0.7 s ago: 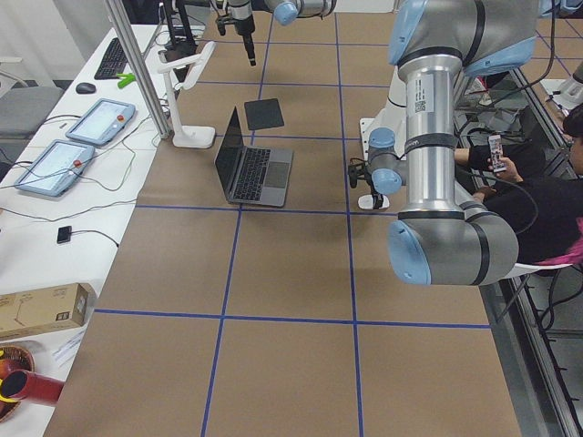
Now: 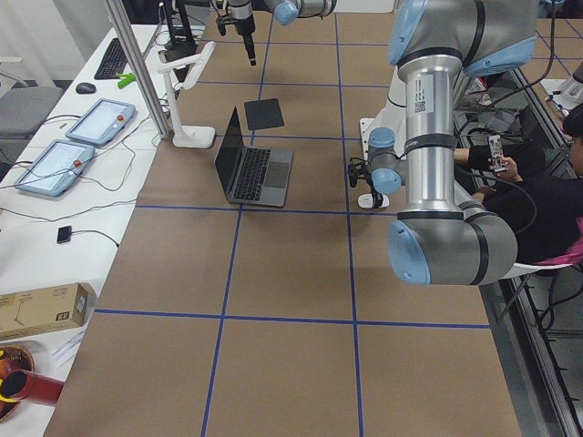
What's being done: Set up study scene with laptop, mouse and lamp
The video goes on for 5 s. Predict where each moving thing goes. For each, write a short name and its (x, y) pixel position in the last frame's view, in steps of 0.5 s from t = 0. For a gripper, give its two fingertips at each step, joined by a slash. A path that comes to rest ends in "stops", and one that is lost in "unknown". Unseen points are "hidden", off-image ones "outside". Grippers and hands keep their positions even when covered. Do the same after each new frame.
white computer mouse: (373, 201) (363, 194) (351, 184) (322, 156) (303, 137) (288, 122) (278, 114) (273, 114) (269, 115) (267, 116) hidden
robot's left gripper: (375, 208)/(373, 195) (373, 203)/(371, 191) (352, 191)/(351, 179) (322, 160)/(323, 149) (302, 146)/(302, 135) (287, 129)/(288, 119) (279, 119)/(279, 110) (272, 119)/(273, 110) (269, 116)/(270, 106) (268, 115)/(269, 102) (270, 116)/(273, 101)
robot's right gripper: (254, 66)/(252, 54) (254, 66)/(252, 54) (256, 65)/(253, 53) (257, 63)/(254, 51) (258, 62)/(254, 50) (254, 55)/(251, 43) (251, 51)/(249, 39) (250, 42)/(247, 31) (251, 33)/(248, 23) (259, 30)/(255, 20) (262, 12)/(260, 3)

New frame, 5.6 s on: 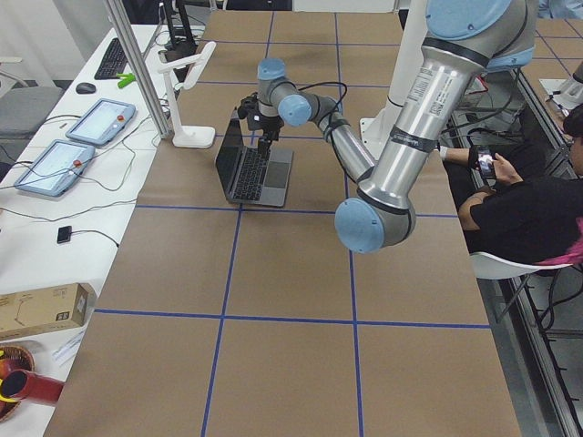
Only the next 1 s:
robot's left gripper: (265, 158)/(275, 142) (220, 245)/(237, 222) (224, 325)/(240, 293)

